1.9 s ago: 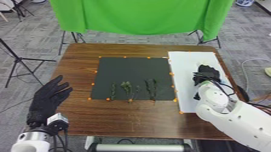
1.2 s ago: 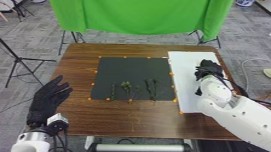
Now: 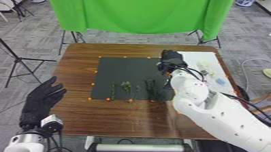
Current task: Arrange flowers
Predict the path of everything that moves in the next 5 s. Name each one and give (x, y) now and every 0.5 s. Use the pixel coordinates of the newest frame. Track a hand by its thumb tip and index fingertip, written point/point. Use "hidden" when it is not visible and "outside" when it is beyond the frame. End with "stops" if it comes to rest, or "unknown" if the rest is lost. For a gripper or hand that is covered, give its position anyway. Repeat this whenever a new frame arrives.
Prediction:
pale turquoise flower: hidden (110, 79) hidden hidden hidden hidden (105, 91) stops
left robot hand: (55, 77)/(62, 85) (49, 78)/(57, 86) (52, 69)/(59, 77) (54, 66)/(60, 75) (56, 65)/(62, 74) (56, 66)/(63, 74) (56, 68)/(63, 77) (53, 73)/(60, 81) (51, 78)/(58, 86) (53, 79)/(60, 87) (54, 79)/(61, 87)
right robot hand: (161, 72)/(159, 68) (119, 80)/(118, 76) (108, 85)/(106, 81) (109, 86)/(107, 82) (107, 89)/(105, 85) (106, 91)/(104, 85) (108, 91)/(106, 83) (125, 86)/(125, 78) (141, 81)/(143, 74) (189, 79)/(197, 83) (199, 89)/(205, 92)

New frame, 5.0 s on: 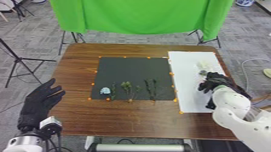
left robot hand: (54, 79)/(61, 87) (55, 78)/(62, 86) (57, 78)/(63, 86) (56, 78)/(63, 86) (56, 79)/(63, 87) (54, 79)/(61, 87) (52, 78)/(59, 86) (56, 71)/(63, 79) (59, 66)/(66, 74) stops
right robot hand: (199, 89)/(205, 92) (201, 87)/(206, 89) (199, 85)/(203, 87) (200, 85)/(202, 84) (201, 84)/(201, 81) (184, 79)/(184, 74) (141, 69)/(140, 64) (121, 74)/(121, 69) (112, 77)/(111, 72) (113, 76)/(113, 71) (111, 81)/(111, 76)

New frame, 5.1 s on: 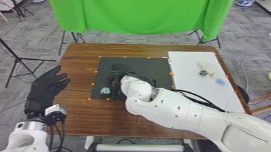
left robot hand: (60, 66)/(66, 75) (60, 66)/(67, 75) (57, 69)/(64, 77) (52, 77)/(59, 85) (53, 81)/(60, 89) (55, 82)/(62, 90) (56, 83)/(63, 90) (57, 82)/(64, 90) stops
right robot hand: (111, 82)/(111, 77) (109, 82)/(109, 76) (108, 81)/(111, 73) (124, 75)/(131, 70) (167, 71)/(178, 75) (198, 79)/(207, 83) (214, 84)/(222, 87) (217, 85)/(223, 87) (215, 85)/(220, 86) (215, 84)/(218, 84) (214, 82)/(216, 80)

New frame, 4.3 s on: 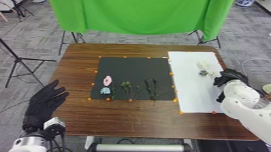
left robot hand: (58, 81)/(64, 89) (58, 81)/(64, 89) (58, 81)/(64, 88) (58, 81)/(64, 88) (57, 79)/(64, 86) (57, 77)/(63, 85) (57, 75)/(63, 83) (59, 75)/(65, 83) (60, 76)/(67, 84) (60, 78)/(66, 86) (59, 80)/(66, 88)
right robot hand: (215, 84)/(219, 85) (215, 83)/(217, 82) (214, 81)/(215, 78) (214, 80)/(213, 75) (181, 79)/(180, 74) (149, 78)/(148, 74) (122, 78)/(122, 73) (123, 80)/(123, 75) (124, 81)/(124, 75) (132, 72)/(135, 72) (165, 69)/(170, 72)

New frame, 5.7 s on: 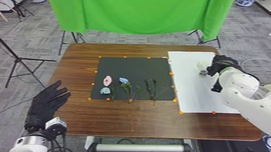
dark gray-blue flower: (204, 73) (204, 73) (204, 73) hidden hidden hidden hidden hidden hidden hidden (135, 88)
right robot hand: (208, 72)/(211, 75) (205, 76)/(207, 78) (202, 74)/(204, 77) (199, 77)/(201, 80) (194, 73)/(196, 77) (184, 65)/(188, 69) (153, 74)/(155, 72) (135, 81)/(135, 77) (134, 84)/(133, 80) stops

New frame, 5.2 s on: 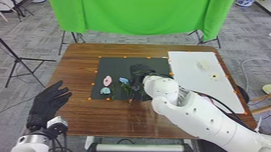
right robot hand: (133, 85)/(134, 79) (145, 72)/(149, 73) (191, 65)/(194, 68) (206, 68)/(208, 71) (210, 72)/(211, 76) (210, 75)/(211, 79) (208, 76)/(210, 81) (208, 77)/(210, 81) (196, 63)/(198, 68) (165, 67)/(168, 68) (147, 80)/(148, 76)

